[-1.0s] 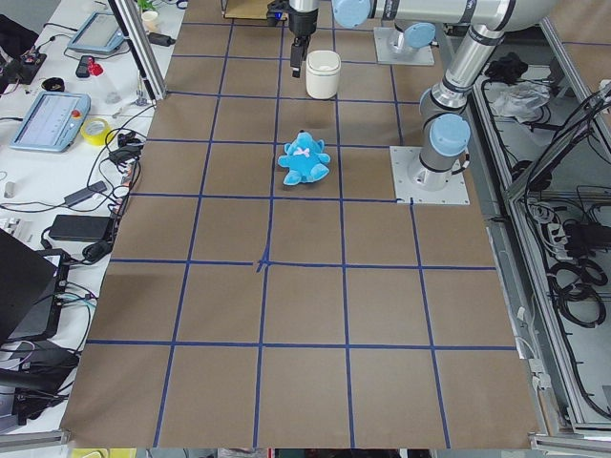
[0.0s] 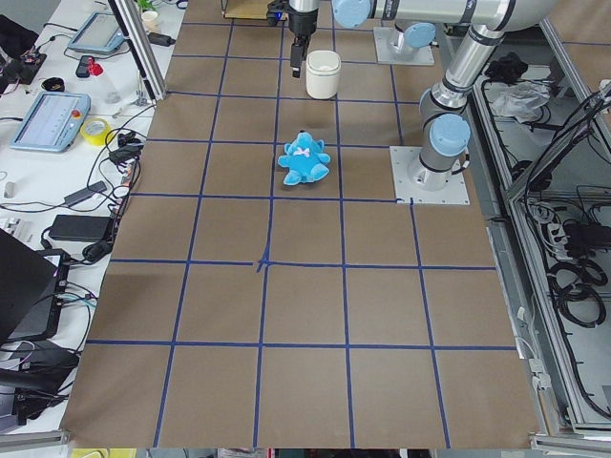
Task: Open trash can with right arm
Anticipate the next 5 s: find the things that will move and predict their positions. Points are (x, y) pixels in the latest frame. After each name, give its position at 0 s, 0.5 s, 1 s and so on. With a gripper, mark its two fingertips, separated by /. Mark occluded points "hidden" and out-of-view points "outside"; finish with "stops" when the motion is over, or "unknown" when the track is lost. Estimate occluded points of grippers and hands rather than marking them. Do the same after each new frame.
robot's right gripper: outside outside outside outside outside outside outside outside (312, 1)/outside (321, 19)/(321, 19) (325, 38)/(325, 38)

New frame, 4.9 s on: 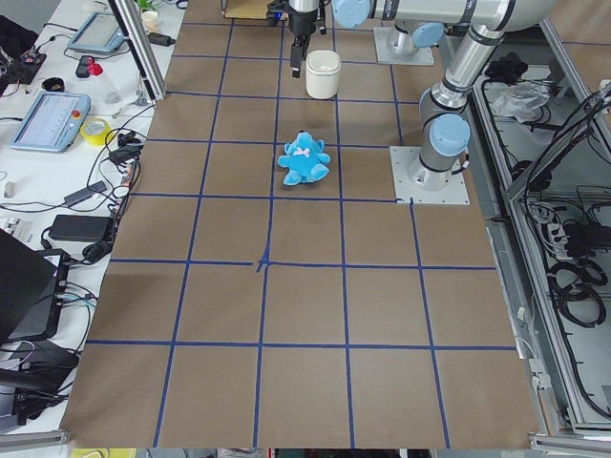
robot's right gripper: (325, 35)/(325, 35) (323, 44)/(323, 44) (325, 48)/(325, 48) (323, 51)/(323, 51) (322, 52)/(322, 52) (315, 42)/(315, 40) (301, 21)/(302, 10) outside outside stops

